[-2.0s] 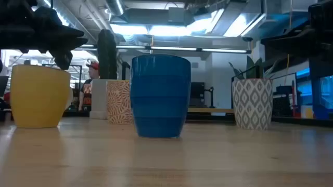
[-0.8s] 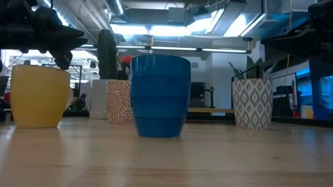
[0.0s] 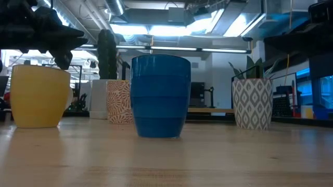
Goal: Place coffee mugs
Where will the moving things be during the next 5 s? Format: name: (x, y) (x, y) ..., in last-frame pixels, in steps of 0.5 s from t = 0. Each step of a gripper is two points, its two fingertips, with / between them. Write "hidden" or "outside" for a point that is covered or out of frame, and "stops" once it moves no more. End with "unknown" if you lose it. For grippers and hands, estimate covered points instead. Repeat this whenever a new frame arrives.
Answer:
gray and white diamond-patterned mug: (252, 104) (252, 104) (252, 104) (252, 104) (252, 104) (252, 104) (252, 104) (252, 104) (252, 104) (252, 104) (246, 98)
robot's left gripper: (87, 40)/(84, 35) (87, 39)/(84, 34) (89, 23)/(86, 17) outside outside outside outside outside stops
robot's right gripper: (272, 42)/(264, 43) (271, 16)/(264, 29) outside/(266, 12) outside outside (255, 43)/(241, 46) (243, 70)/(230, 70) (241, 78)/(226, 76) (241, 92)/(228, 89) (236, 93)/(232, 92) (232, 84)/(232, 84)

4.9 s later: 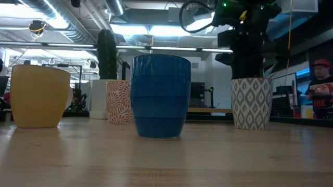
gray and white diamond-patterned mug: (252, 103) (221, 76) (178, 75) hidden hidden hidden hidden hidden hidden hidden hidden
robot's right gripper: (236, 89)/(235, 89) (211, 63)/(211, 63) (174, 68)/(174, 68) (169, 77)/(169, 77) (169, 78)/(168, 78) (167, 77)/(165, 76) (164, 60)/(162, 59) (179, 40)/(178, 40) (211, 15)/(211, 15) (189, 64)/(189, 64) (182, 87)/(182, 87)

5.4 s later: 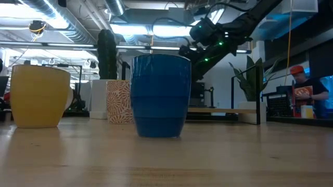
orange floral-patterned mug: (124, 102) (124, 102) (124, 102) (124, 102) (124, 102) (125, 102) (132, 98) (152, 74) (171, 79) (178, 93) (178, 94)
robot's right gripper: (173, 88)/(173, 88) (161, 89)/(161, 89) (161, 87)/(161, 87) (148, 70)/(148, 70) (134, 57)/(131, 54) (135, 91)/(129, 85) (141, 98)/(140, 97) (157, 69)/(157, 69) (189, 75)/(189, 75) (192, 90)/(192, 90) (193, 91)/(191, 90)

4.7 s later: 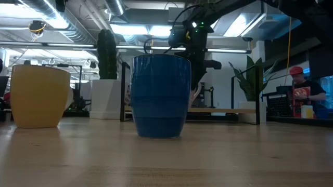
robot's right gripper: (192, 90)/(192, 90) (194, 91)/(190, 90) (190, 85)/(185, 84) (180, 67)/(176, 65) (145, 61)/(145, 61) (145, 78)/(145, 78) (147, 81)/(147, 81) (151, 75)/(151, 75) (169, 80)/(169, 80) (177, 82)/(177, 82) (162, 65)/(162, 65)

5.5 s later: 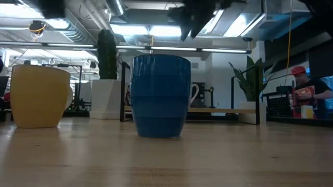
yellow mug: (40, 96) (40, 96) (45, 96) (72, 97) (107, 98) (130, 99) (133, 99) (139, 99) (169, 100) (180, 100) (180, 100)
robot's left gripper: (64, 20)/(63, 15) (20, 42)/(19, 37) (8, 77)/(7, 77) (46, 90)/(46, 90) (92, 89)/(92, 89) (135, 90)/(135, 90) (105, 73)/(105, 73) (112, 94)/(112, 94) (149, 105)/(149, 105) (139, 83)/(139, 83) outside
robot's right gripper: (192, 39)/(184, 41) (182, 24)/(176, 26) (184, 25)/(177, 26) (185, 25)/(178, 27) (185, 25)/(178, 27) (185, 24)/(178, 26) (187, 23)/(179, 25) stops

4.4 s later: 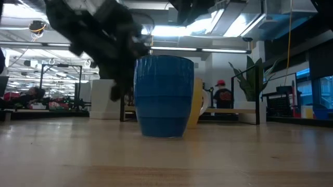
red and white lattice-patterned mug: hidden hidden hidden hidden hidden hidden hidden hidden (115, 88) (123, 97) (128, 100)
robot's left gripper: (154, 91)/(154, 91) (28, 24)/(28, 24) outside outside outside outside outside (75, 90)/(75, 90) (108, 85)/(109, 85) (123, 85)/(123, 85) (125, 82)/(126, 81)
robot's right gripper: (188, 24)/(180, 25) (189, 24)/(180, 25) (188, 24)/(180, 25) (188, 23)/(180, 25) (188, 23)/(180, 25) (189, 23)/(180, 25) (192, 24)/(183, 26) (200, 21)/(191, 24) (207, 7)/(199, 9) (207, 4)/(199, 7) (206, 3)/(198, 6)

